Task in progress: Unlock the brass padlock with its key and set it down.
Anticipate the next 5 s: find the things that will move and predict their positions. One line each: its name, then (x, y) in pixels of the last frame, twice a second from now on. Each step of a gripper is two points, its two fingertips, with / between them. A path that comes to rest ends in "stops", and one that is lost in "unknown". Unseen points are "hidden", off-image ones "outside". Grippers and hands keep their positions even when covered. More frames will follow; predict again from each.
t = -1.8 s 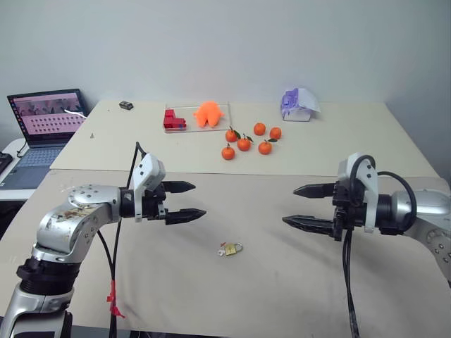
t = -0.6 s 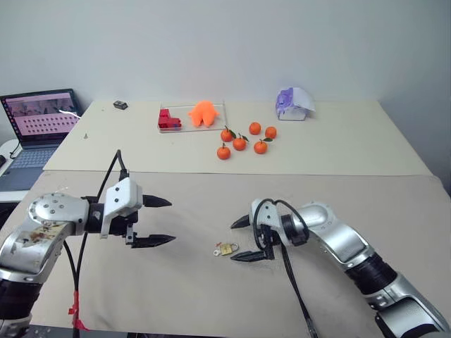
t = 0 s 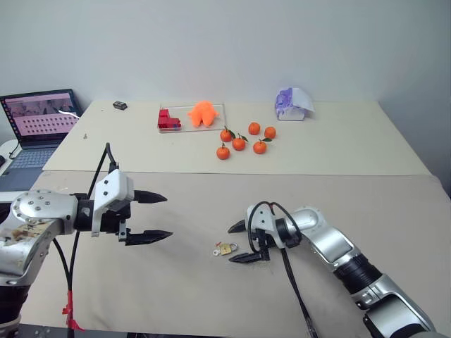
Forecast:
brass padlock: (228, 249) (227, 246) (234, 223) (241, 201) (246, 186) stops
small silver key: (217, 252) (216, 248) (223, 224) (229, 201) (234, 185) stops
left gripper: (168, 199)/(173, 233) (168, 199)/(173, 233) (194, 196)/(196, 216) (220, 192)/(219, 199) (231, 197)/(226, 194) (230, 193)/(226, 191) (229, 186)/(227, 186) (230, 183)/(228, 184) (232, 181)/(229, 182) (234, 181)/(232, 182) (237, 180)/(234, 182)
right gripper: (228, 232)/(228, 260) (224, 240)/(224, 251) (231, 218)/(230, 230) (238, 195)/(236, 208) (244, 179)/(240, 193) stops

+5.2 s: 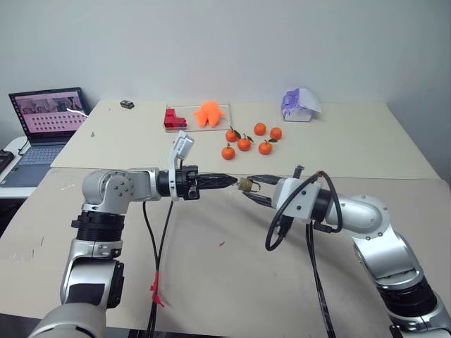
left gripper: (237, 180)/(235, 182) (238, 184)/(237, 186) (241, 183)/(241, 187) (245, 177)/(244, 181) (241, 182)/(242, 187) (240, 184)/(243, 191) (240, 179)/(244, 189) (240, 178)/(245, 188) stops
right gripper: (247, 177)/(242, 192) (246, 178)/(241, 193) (250, 177)/(246, 192) (254, 173)/(249, 187) (250, 175)/(246, 190) (247, 176)/(242, 192) (247, 177)/(241, 192) (246, 177)/(240, 192) (245, 175)/(240, 190) (248, 167)/(237, 200) (256, 173)/(250, 184)

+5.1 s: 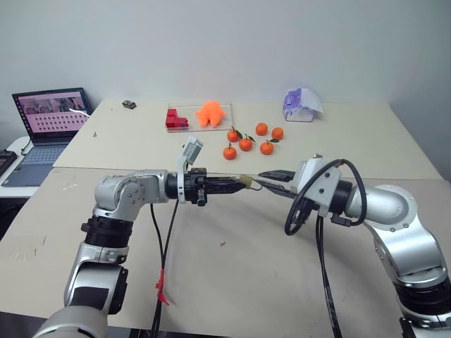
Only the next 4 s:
brass padlock: (249, 182) (251, 177) (254, 172) (248, 177) (238, 192) (239, 212) (240, 227) (232, 228) (232, 227)
small silver key: (235, 178) (238, 173) (241, 166) (235, 170) (226, 185) (229, 206) (232, 221) (223, 223) (223, 222)
left gripper: (242, 182)/(247, 186) (246, 177)/(250, 181) (249, 170)/(254, 175) (244, 174)/(248, 179) (234, 189)/(237, 193) (236, 209)/(240, 212) (240, 220)/(238, 226) (236, 215)/(219, 226) (169, 172)/(188, 186)
right gripper: (257, 175)/(253, 180) (256, 176)/(253, 179) (254, 177)/(251, 180) (256, 179)/(252, 184) (258, 175)/(251, 195) (256, 170)/(244, 206) (257, 171)/(243, 206) (255, 172)/(242, 206) (256, 178)/(245, 211)

